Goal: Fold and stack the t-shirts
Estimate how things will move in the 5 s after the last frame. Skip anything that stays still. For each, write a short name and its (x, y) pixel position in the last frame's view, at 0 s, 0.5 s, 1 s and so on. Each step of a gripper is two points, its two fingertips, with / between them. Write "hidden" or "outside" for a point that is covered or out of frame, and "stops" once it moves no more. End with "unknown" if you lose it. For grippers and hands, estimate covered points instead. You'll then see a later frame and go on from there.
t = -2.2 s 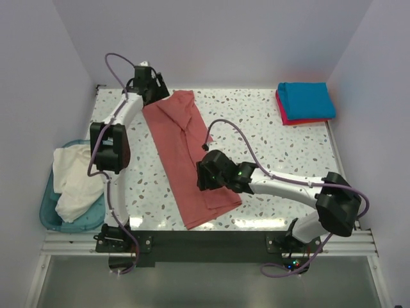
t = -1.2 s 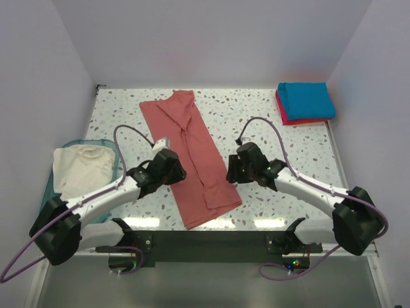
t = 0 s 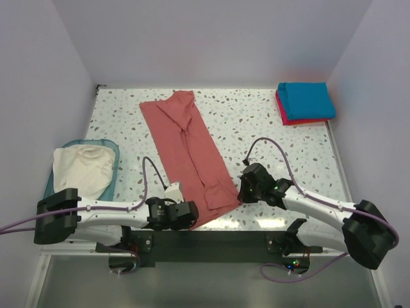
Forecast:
salmon pink t-shirt: (188, 157) (189, 163) (186, 155) (184, 147) (184, 145) (183, 144) (183, 143) (187, 151) (194, 168) (195, 175) (195, 175)
robot's left gripper: (190, 222)/(190, 222) (189, 232)/(189, 232) (181, 197)/(181, 197) (165, 170)/(165, 170) (159, 153)/(159, 153) (150, 148)/(160, 141) (176, 151)/(178, 149) (177, 147)/(180, 145) (187, 174)/(191, 172) (176, 171)/(184, 167) (161, 168)/(173, 163)
robot's right gripper: (239, 198)/(239, 198) (237, 210)/(237, 210) (227, 179)/(227, 179) (215, 148)/(215, 148) (208, 135)/(208, 135) (214, 134)/(226, 134) (206, 155)/(212, 154) (208, 159)/(214, 159) (220, 192)/(226, 191) (210, 163)/(217, 162) (203, 155)/(210, 154)

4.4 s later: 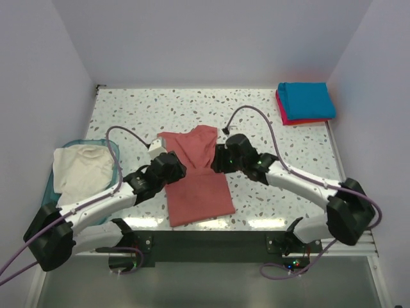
robot's left gripper: (176, 171)/(185, 167) (162, 169)/(174, 164) (147, 159)/(164, 154) (139, 159)/(158, 154) (137, 161)/(157, 157) (137, 163)/(156, 159) (137, 163)/(156, 158) (137, 163)/(157, 159) (152, 175)/(168, 169) (161, 205)/(173, 199) (166, 216)/(177, 210)
robot's right gripper: (212, 166)/(220, 165) (203, 156)/(210, 154) (204, 160)/(210, 159) (204, 159)/(204, 159) (197, 161)/(197, 161) (189, 162)/(189, 162) (184, 169)/(184, 169) (181, 173)/(183, 171) (195, 149)/(205, 147) (226, 188)/(235, 188) (229, 206)/(238, 206)

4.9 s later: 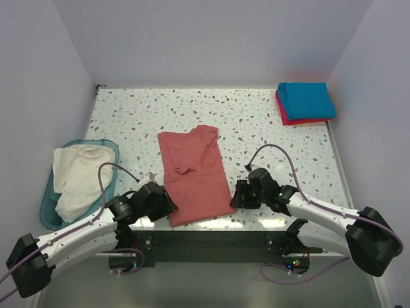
salmon pink t-shirt: (195, 175) (195, 175) (196, 175) (196, 175) (199, 174) (198, 162) (197, 151) (193, 144) stops
robot's left gripper: (167, 214)/(177, 208) (162, 224)/(173, 218) (170, 227)/(178, 222) (177, 223)/(177, 223) (182, 213)/(182, 213) (180, 176)/(180, 176) (170, 144)/(170, 144) (153, 141)/(164, 131) (166, 132)/(166, 132) stops
robot's right gripper: (231, 205)/(240, 205) (228, 210)/(236, 211) (229, 212)/(233, 213) (231, 213)/(231, 213) (237, 205)/(237, 205) (231, 174)/(231, 174) (218, 124)/(218, 124) (207, 113)/(222, 115) (211, 127)/(223, 126) (202, 119)/(208, 119) (197, 119)/(200, 121)

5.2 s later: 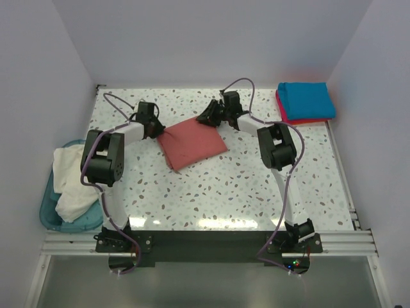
salmon pink t-shirt: (192, 143) (192, 145) (197, 145) (197, 145) (199, 145) (214, 135) (253, 107) (265, 101) (281, 91) (298, 90) (302, 100)
robot's left gripper: (163, 131)/(163, 131) (156, 132)/(161, 128) (156, 119)/(163, 112) (184, 144)/(189, 141) (187, 150)/(192, 148) (181, 124)/(188, 121) (172, 143)/(179, 142) (170, 142)/(177, 141) (171, 145)/(178, 144) (174, 147)/(180, 147) (176, 150)/(182, 149)
robot's right gripper: (197, 119)/(200, 121) (202, 123)/(205, 125) (215, 108)/(227, 115) (220, 132)/(234, 136) (206, 143)/(214, 143) (226, 131)/(227, 131) (264, 88)/(265, 87) (274, 83)/(275, 82) (292, 75)/(292, 75) (314, 76)/(322, 75) (324, 85)/(347, 89)

